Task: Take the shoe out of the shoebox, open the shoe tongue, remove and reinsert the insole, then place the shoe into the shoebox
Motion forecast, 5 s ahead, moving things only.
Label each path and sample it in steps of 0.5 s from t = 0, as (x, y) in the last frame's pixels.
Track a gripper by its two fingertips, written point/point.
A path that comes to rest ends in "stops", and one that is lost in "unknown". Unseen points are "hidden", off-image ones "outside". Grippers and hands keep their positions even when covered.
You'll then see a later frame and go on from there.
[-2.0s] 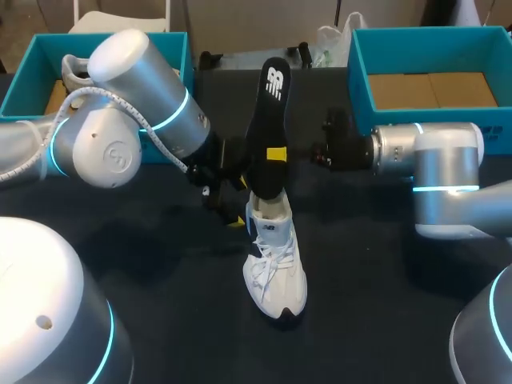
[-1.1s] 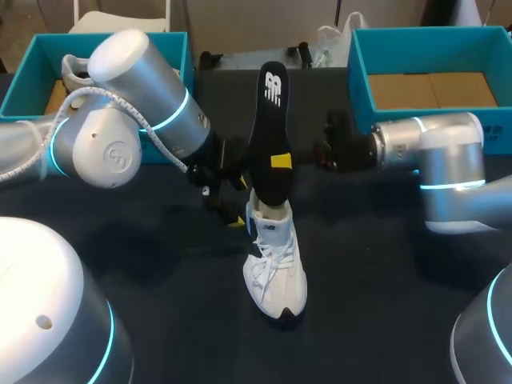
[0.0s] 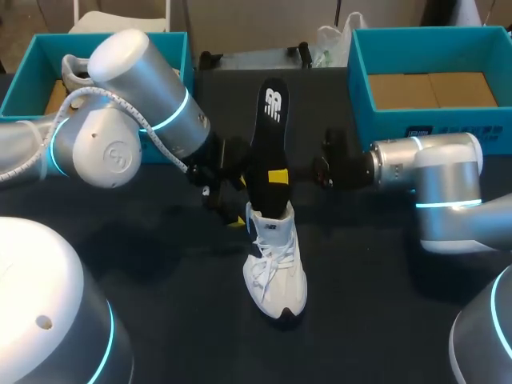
black insole with white logo: (269, 153) (271, 166) (268, 176) (267, 180) (265, 178) (264, 175) (267, 174) (267, 174) (267, 174) (268, 184) (269, 194)
robot's right gripper: (269, 177)/(269, 176) (270, 189)/(270, 189) (269, 203)/(269, 203) (267, 205)/(267, 204) (266, 203)/(266, 203) (266, 202)/(265, 200) (265, 196)/(263, 193) (263, 177)/(262, 174) (261, 168)/(260, 168) (261, 178)/(261, 178) (262, 194)/(262, 194)

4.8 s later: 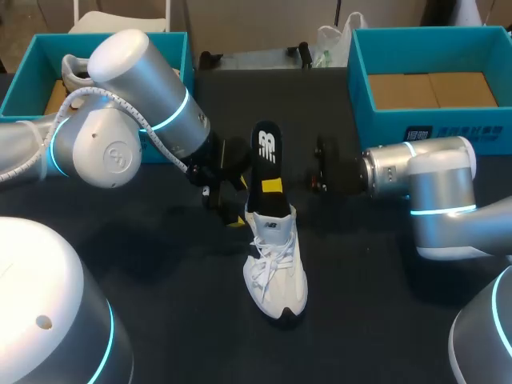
black insole with white logo: (269, 191) (269, 199) (268, 204) (268, 208) (269, 207) (270, 207) (270, 215) (270, 225) (270, 227) (272, 227) (273, 238)
robot's right gripper: (262, 187)/(262, 187) (263, 197)/(262, 197) (261, 203)/(261, 203) (259, 208)/(259, 208) (256, 201)/(256, 200) (256, 188)/(256, 187) (255, 190)/(255, 190) (254, 210)/(254, 210) (253, 206)/(253, 204) (256, 194)/(257, 193) (257, 207)/(257, 207)

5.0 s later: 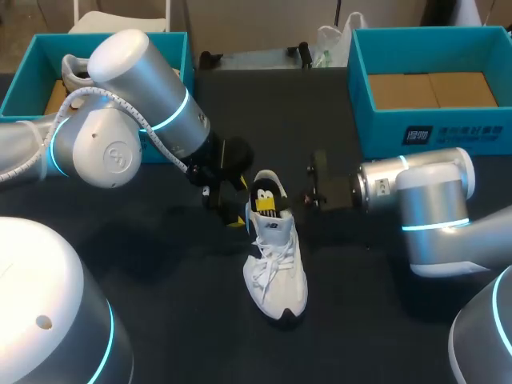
black insole with white logo: (273, 238) (273, 241) (274, 245) stops
robot's left gripper: (242, 192)/(241, 224) (242, 192)/(241, 224) (242, 192)/(241, 224) (242, 192)/(241, 224) (242, 192)/(241, 224) (237, 183)/(235, 215) (200, 165)/(196, 196) (158, 138)/(148, 167) (137, 111)/(123, 139) (121, 93)/(100, 121) (118, 84)/(97, 112)
robot's right gripper: (257, 207)/(257, 207) (256, 214)/(256, 212) (258, 199)/(259, 197) (258, 212)/(258, 212) (257, 206)/(259, 202) (265, 193)/(270, 188) (282, 178)/(289, 174) (297, 152)/(308, 152) (289, 149)/(289, 149) (269, 163)/(269, 163) (257, 171)/(257, 171)

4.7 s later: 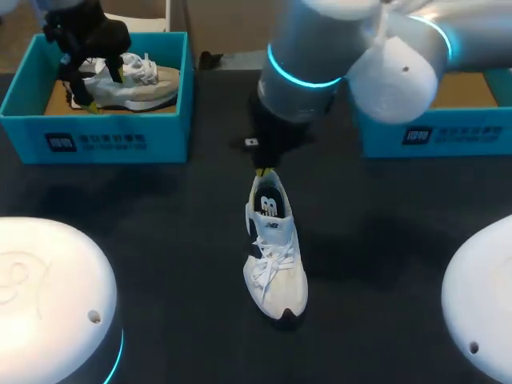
robot's right gripper: (260, 173)/(260, 173) (263, 178)/(263, 178) (272, 195)/(272, 195) (277, 203)/(277, 203) (281, 212)/(281, 212) (284, 214)/(284, 214) (281, 219)/(281, 219) (273, 213)/(273, 213) (274, 219)/(274, 219) (278, 213)/(278, 213) (263, 223)/(290, 218)

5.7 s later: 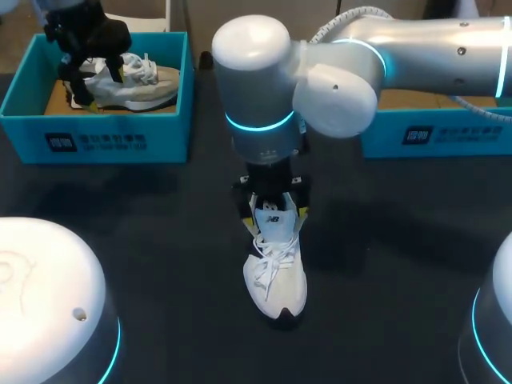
robot's right gripper: (255, 223)/(297, 215) (253, 232)/(297, 226) (252, 250)/(300, 247) (260, 252)/(285, 250) (258, 233)/(276, 230) (264, 221)/(280, 218) (263, 216)/(279, 213) (261, 195)/(279, 185) (259, 192)/(280, 161) (267, 190)/(267, 155) (265, 194)/(268, 161)

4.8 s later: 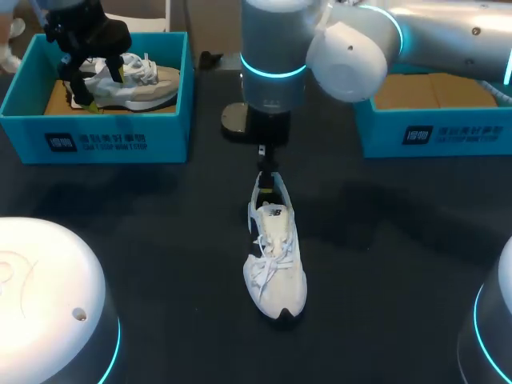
black insole with white logo: (275, 253) (275, 253) (274, 249) (273, 245) (280, 234) (300, 213) (320, 193) (395, 133) (427, 115) (459, 72) hidden
white sneaker: (275, 249) (275, 249) (274, 245) (273, 241) (280, 230) (300, 209) (320, 188) (395, 128) (426, 111) (459, 67) (478, 31)
robot's right gripper: (267, 191)/(270, 158) (265, 197)/(268, 166) (270, 202)/(272, 172) (271, 193)/(271, 182) (281, 179)/(282, 175) (301, 145)/(302, 140) (324, 127)/(324, 122) (383, 60)/(383, 55) (409, 52)/(409, 47) (441, 8)/(441, 4) outside

